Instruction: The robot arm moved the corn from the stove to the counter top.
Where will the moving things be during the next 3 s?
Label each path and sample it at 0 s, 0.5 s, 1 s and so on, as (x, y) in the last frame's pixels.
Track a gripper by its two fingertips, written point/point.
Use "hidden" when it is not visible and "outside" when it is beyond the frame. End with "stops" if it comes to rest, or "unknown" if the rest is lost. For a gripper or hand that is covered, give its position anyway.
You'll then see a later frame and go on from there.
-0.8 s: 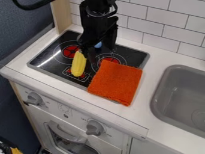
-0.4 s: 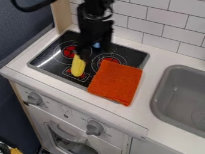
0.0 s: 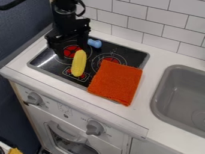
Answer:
yellow toy corn: (79, 63) (79, 63) (78, 63) (77, 63) (77, 60) (99, 58) (135, 60)
black robot gripper: (61, 59)/(84, 50) (63, 60)/(89, 56) (64, 65)/(89, 64) (65, 67)/(86, 66) (67, 64)/(86, 63) (90, 63)/(108, 61) (125, 63)/(144, 63)

